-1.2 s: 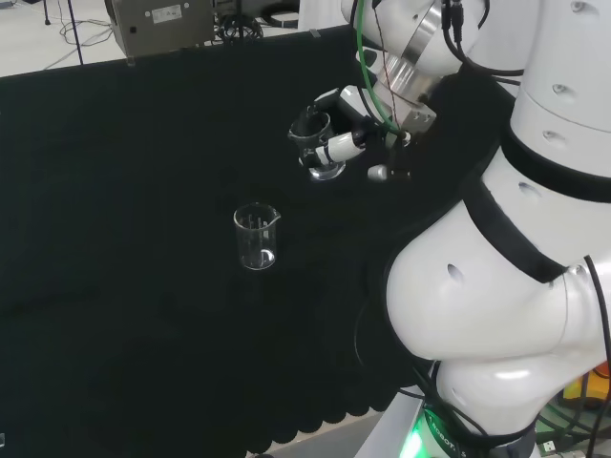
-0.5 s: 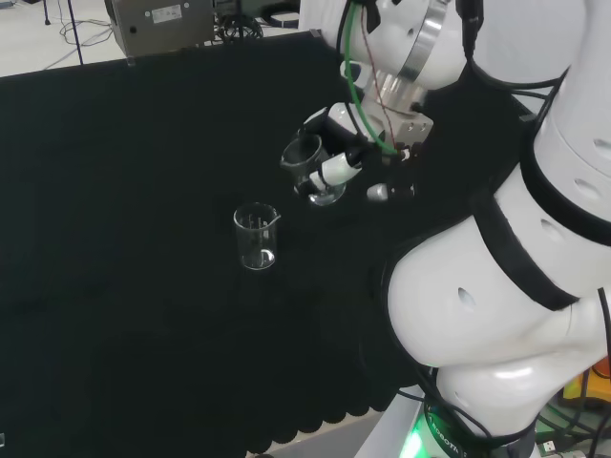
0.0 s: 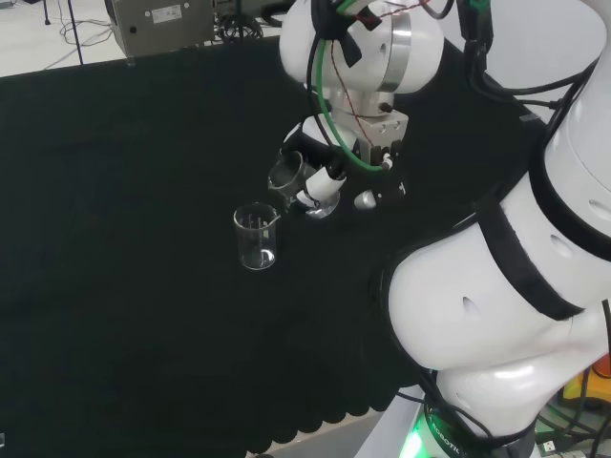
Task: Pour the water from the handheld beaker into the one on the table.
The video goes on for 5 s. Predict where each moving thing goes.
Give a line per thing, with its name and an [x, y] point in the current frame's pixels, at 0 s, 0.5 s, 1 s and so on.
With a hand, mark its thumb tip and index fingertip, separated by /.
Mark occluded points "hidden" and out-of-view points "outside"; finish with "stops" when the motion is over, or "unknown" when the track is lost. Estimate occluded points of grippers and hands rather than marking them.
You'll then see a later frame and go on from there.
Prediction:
clear glass beaker: [304, 185] [302, 189] [297, 191] [295, 192] [292, 193] [287, 189] [283, 186] [286, 187] [289, 189] stops
white and black robot hand: [291, 205]/[285, 160] [290, 210]/[281, 168] [288, 216]/[275, 172] [287, 217]/[273, 175] [285, 219]/[270, 177] [280, 215]/[266, 176] [275, 212]/[262, 174] [279, 212]/[265, 175] [282, 214]/[268, 177] [284, 215]/[270, 178] [286, 216]/[273, 179]

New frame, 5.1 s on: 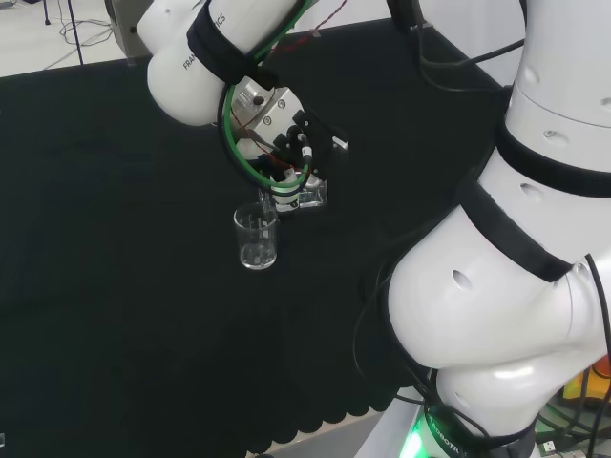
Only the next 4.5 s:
clear glass beaker: [292, 192] [288, 190] [284, 189] [284, 189] [284, 190] [284, 190] [285, 190] [287, 188] [285, 184] [283, 179]
white and black robot hand: [286, 217]/[273, 179] [282, 216]/[269, 178] [277, 216]/[264, 178] [277, 216]/[264, 179] [278, 217]/[264, 180] [278, 218]/[264, 181] [279, 217]/[265, 181] [280, 215]/[268, 177] [278, 210]/[265, 172] [276, 206]/[262, 166]

